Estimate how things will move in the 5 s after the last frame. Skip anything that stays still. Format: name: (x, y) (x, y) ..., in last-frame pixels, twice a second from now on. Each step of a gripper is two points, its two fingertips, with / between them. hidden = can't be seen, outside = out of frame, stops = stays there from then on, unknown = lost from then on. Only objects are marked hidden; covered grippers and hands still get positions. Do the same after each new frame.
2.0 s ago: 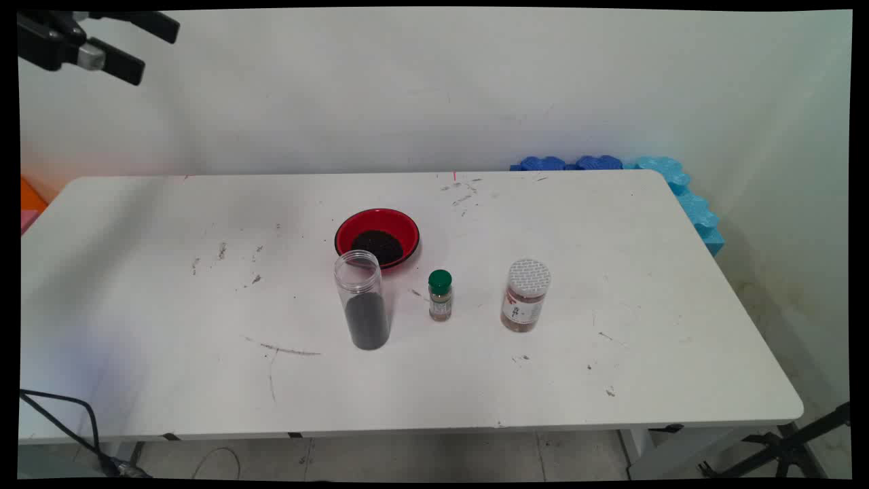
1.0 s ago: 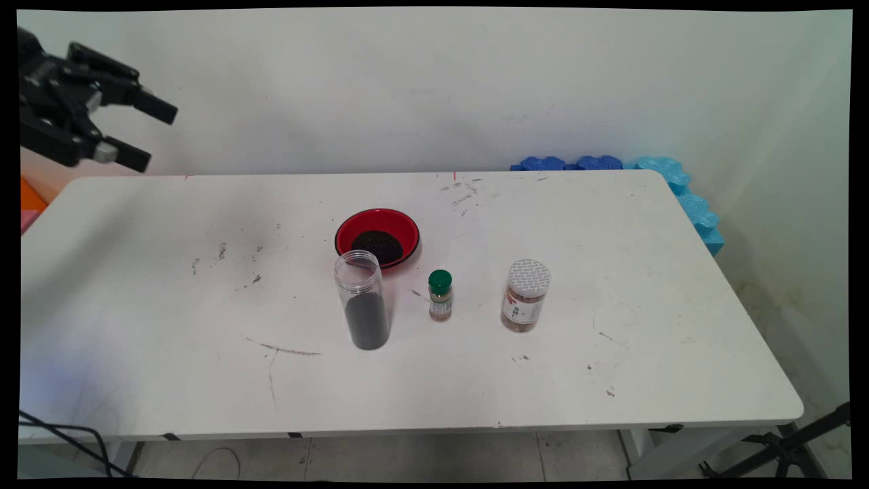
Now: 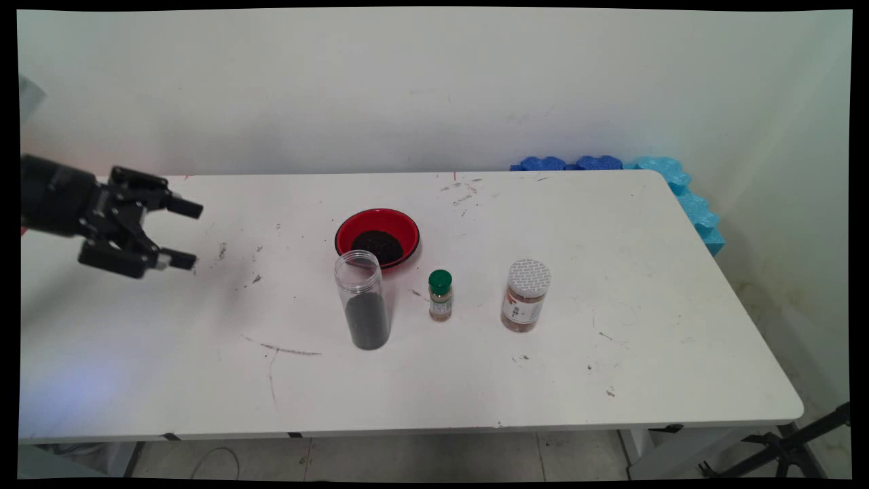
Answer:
black two-finger robot gripper: (194, 264)/(202, 212) (236, 284)/(239, 233) (276, 303)/(275, 253) (302, 316)/(302, 265) (326, 327)/(327, 277) (342, 327)/(342, 277) (354, 325)/(353, 274) (363, 318)/(361, 270) (371, 311)/(367, 268) (374, 305)/(371, 275) (364, 310)/(363, 278)

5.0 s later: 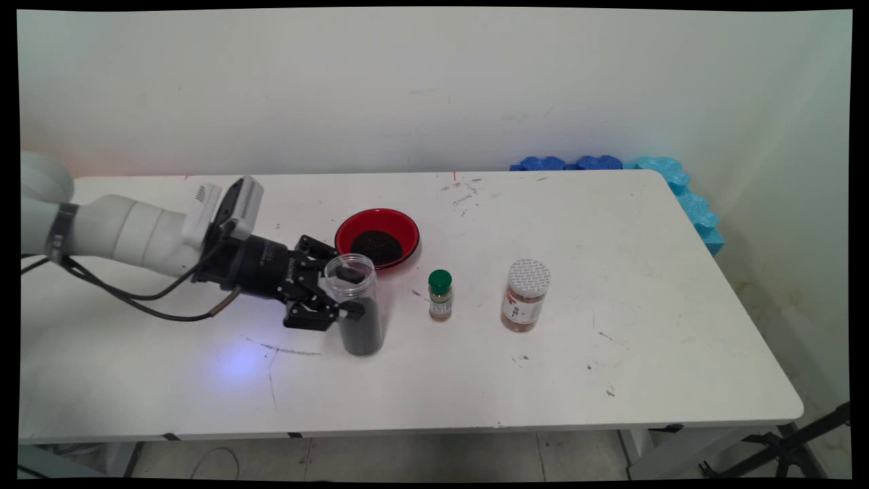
clear jar of black granules: (354, 304) (338, 302) (327, 293) (341, 263) (356, 240) (370, 228) (381, 222) (390, 212) (398, 202) (404, 195) (410, 187)
black two-finger robot gripper: (364, 310)/(363, 278) (349, 315)/(349, 275) (334, 307)/(339, 265) (347, 276)/(351, 232) (365, 243)/(363, 212) (380, 218)/(372, 200) (391, 201)/(377, 194) (398, 185)/(380, 191) (403, 167)/(385, 189) (405, 157)/(390, 188) (408, 150)/(395, 188)

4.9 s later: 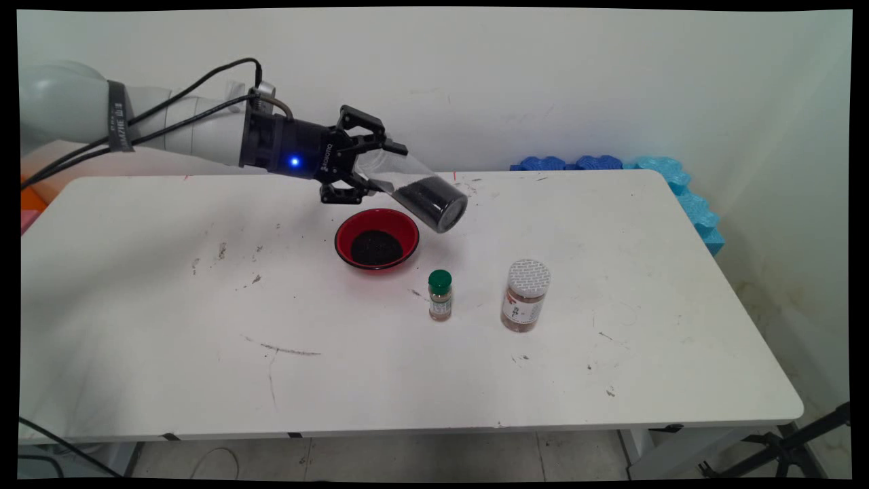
clear jar of black granules: (409, 189) (414, 181) (418, 167) (418, 158) (417, 154) (418, 155) (421, 157) (422, 163) (422, 174) (421, 186) (421, 194)

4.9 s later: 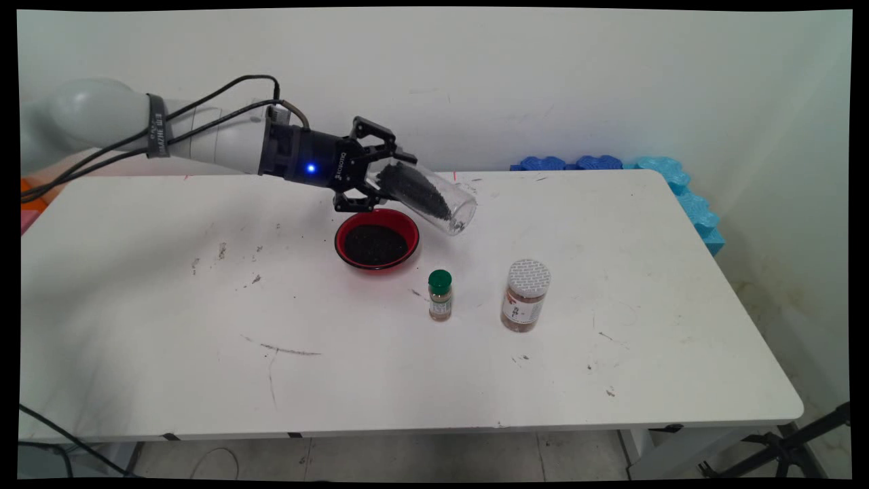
clear jar of black granules: (421, 194) (421, 194) (421, 194) (415, 185) (409, 176) (402, 169) (391, 171) (370, 196) (351, 235) (347, 265) (355, 286)
black two-finger robot gripper: (417, 160)/(402, 197) (421, 159)/(405, 185) (425, 158)/(407, 174) (422, 162)/(408, 163) (419, 167)/(408, 152) (414, 170)/(407, 143) (403, 175)/(397, 142) (381, 201)/(376, 166) (362, 243)/(358, 206) (358, 274)/(355, 237) (366, 295)/(363, 260)

